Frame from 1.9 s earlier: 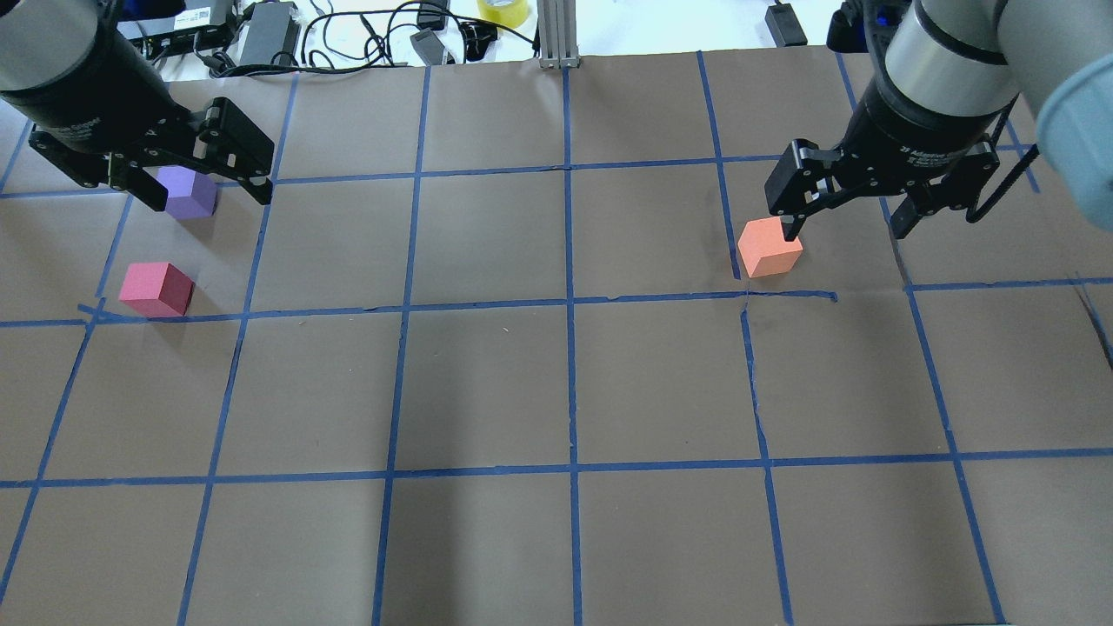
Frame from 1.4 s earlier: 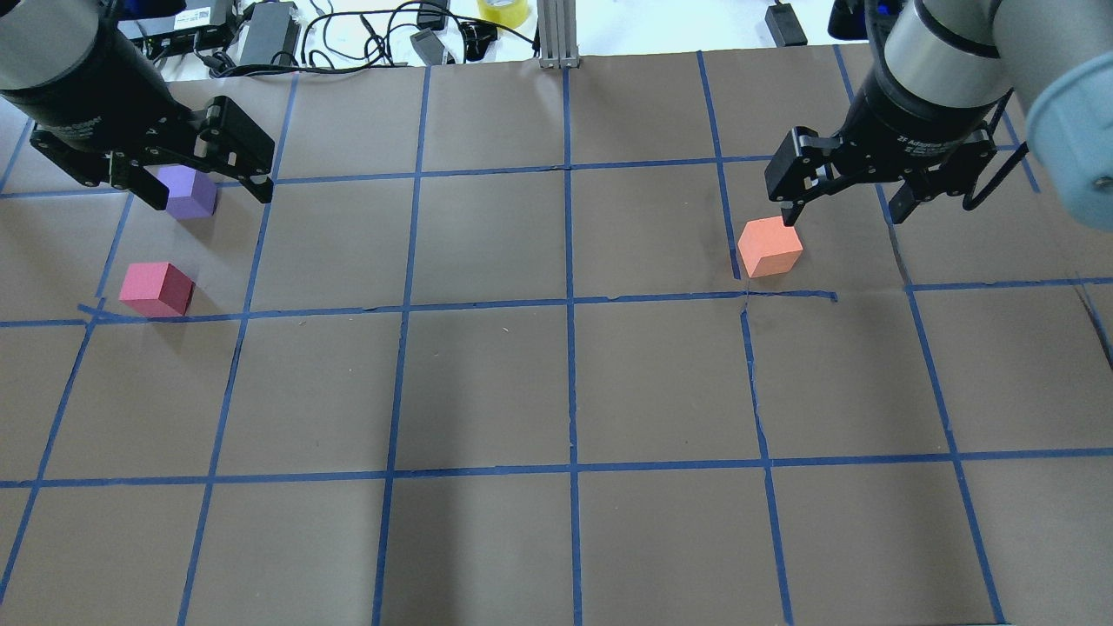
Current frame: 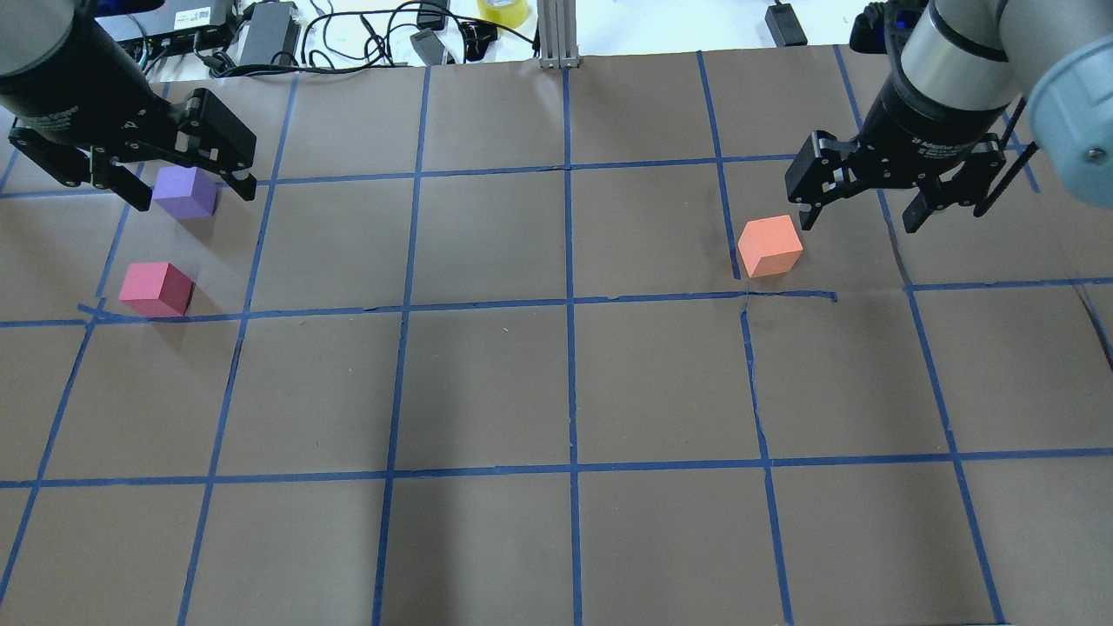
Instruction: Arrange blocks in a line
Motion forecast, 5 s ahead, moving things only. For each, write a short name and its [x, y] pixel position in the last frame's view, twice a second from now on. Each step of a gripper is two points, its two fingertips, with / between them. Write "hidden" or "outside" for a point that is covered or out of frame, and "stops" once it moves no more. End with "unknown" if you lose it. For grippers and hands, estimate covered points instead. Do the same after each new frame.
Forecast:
orange block: [769, 247] [769, 247] [769, 247] [769, 247] [761, 246] [711, 238] [662, 230] [611, 225] [560, 245] [551, 253] [543, 261]
robot's right gripper: [807, 222]/[902, 225] [782, 200]/[863, 197] [756, 187]/[824, 180] [739, 216]/[800, 210] [747, 240]/[804, 233] [752, 217]/[790, 213] [684, 191]/[723, 190] [592, 220]/[628, 220] [547, 237]/[582, 239] [532, 248]/[567, 250] [521, 249]/[569, 251]

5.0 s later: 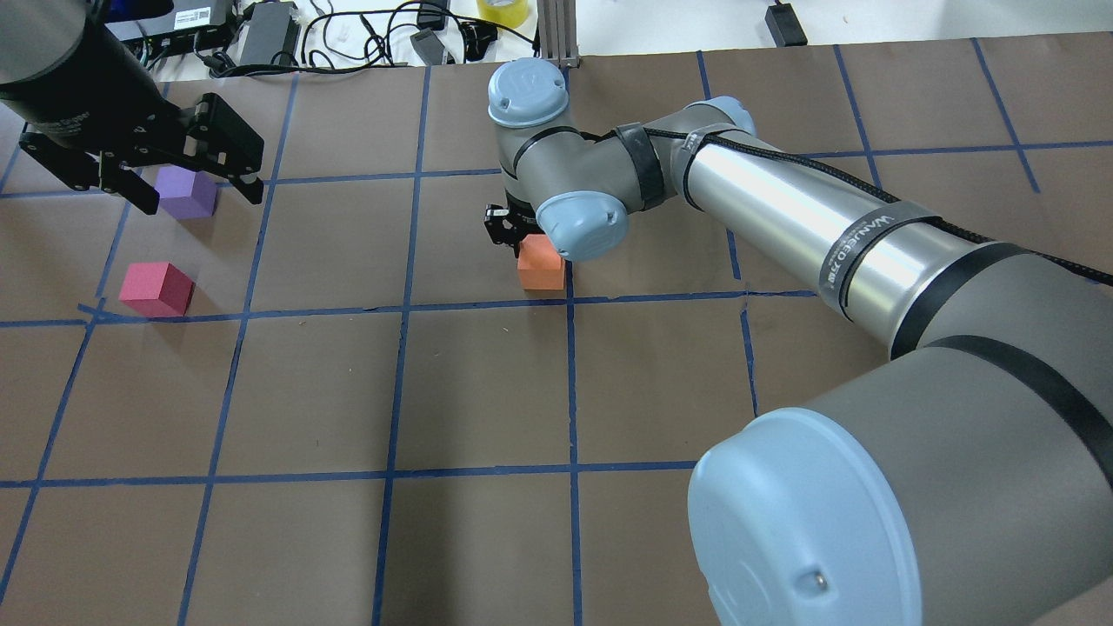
orange block: [543, 261] [543, 261] [543, 261] [543, 261] [543, 261] [543, 261] [543, 261] [543, 261] [521, 253] [448, 224] [375, 196]
robot's left gripper: [162, 207]/[257, 196] [162, 195]/[257, 185] [213, 183]/[300, 176] [326, 199]/[403, 200] [412, 210]/[480, 203] [486, 209]/[547, 201] [508, 233]/[568, 235] [513, 251]/[571, 255] [523, 260]/[567, 264] [523, 236]/[559, 238] [401, 194]/[438, 190]
robot's right gripper: [523, 250]/[568, 252] [514, 231]/[575, 234] [563, 185]/[634, 187] [662, 174]/[747, 172] [713, 200]/[800, 195] [764, 186]/[852, 182] [776, 176]/[866, 173] [776, 171]/[866, 168] [773, 171]/[863, 169] [761, 177]/[849, 176] [754, 181]/[841, 181]

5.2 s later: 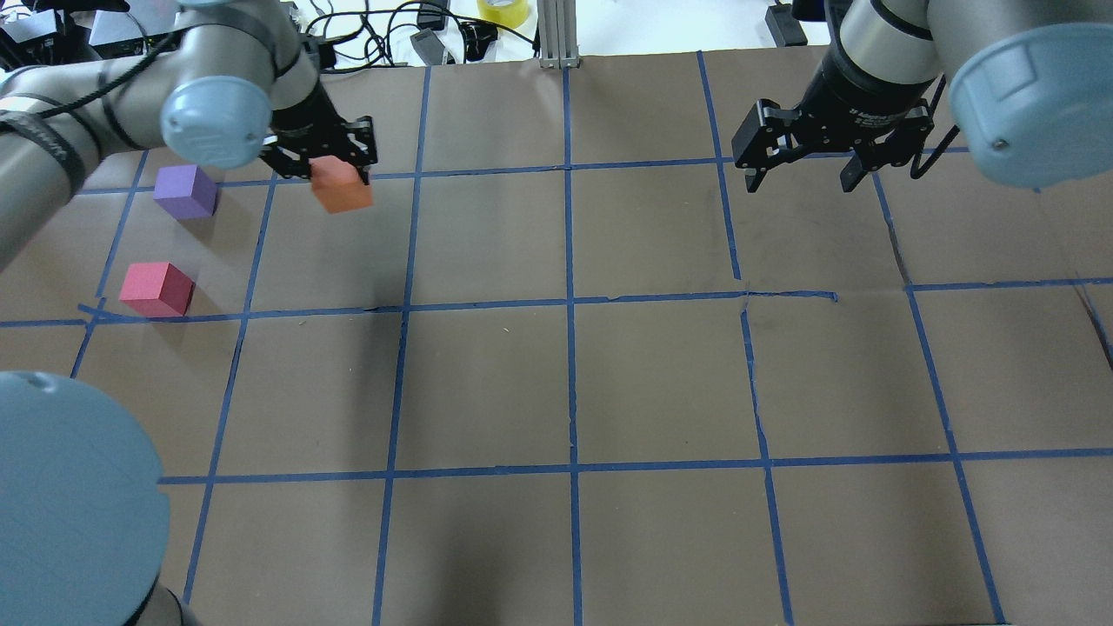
orange block: [341, 183] [259, 199] [178, 216] [142, 223] [155, 224] [167, 228] [173, 238] stops
robot's left gripper: [322, 187]/[359, 180] [161, 216]/[199, 210] [131, 227]/[166, 225] [132, 226]/[166, 225] [145, 224]/[178, 223] [157, 230]/[189, 228] [161, 241]/[193, 238] [162, 243]/[194, 240] [161, 242]/[197, 238] [147, 238]/[200, 233] [127, 220]/[186, 216]
robot's right gripper: [754, 184]/[841, 184] [754, 184]/[841, 184] [757, 182]/[845, 181] [770, 185]/[859, 181] [771, 184]/[861, 180] [771, 183]/[861, 180] [771, 183]/[860, 179] [777, 185]/[870, 181] [781, 194]/[877, 191] [785, 201]/[881, 196] [792, 221]/[892, 217]

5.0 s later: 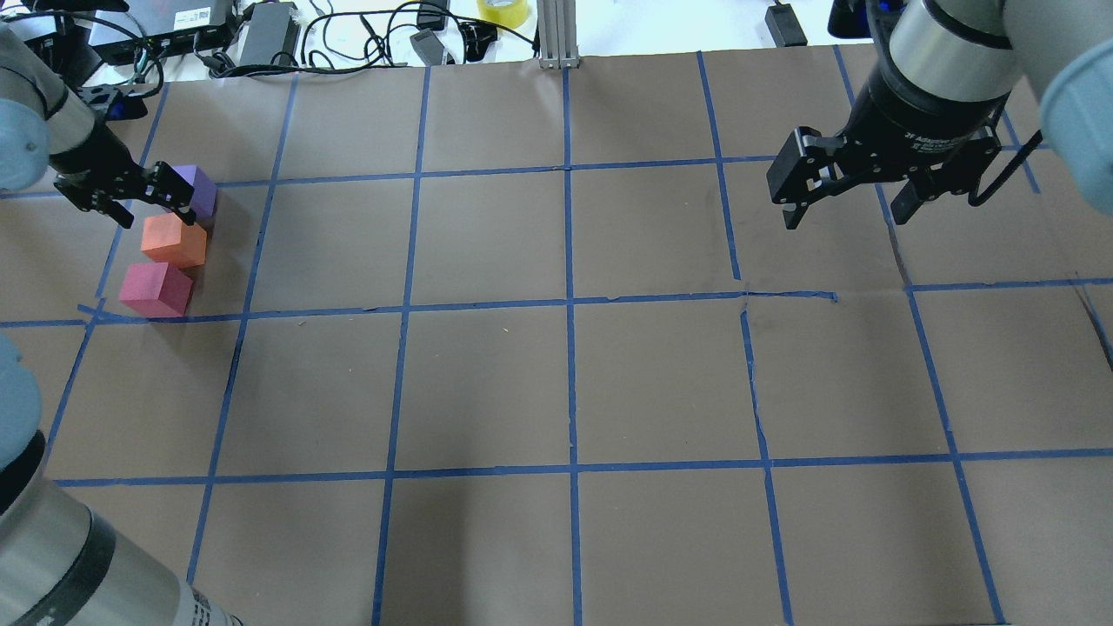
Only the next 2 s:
robot's left gripper: [133, 223]/[191, 219] [90, 190]/[162, 186] [172, 180]/[253, 176] [257, 184]/[347, 179] [247, 184]/[342, 179]

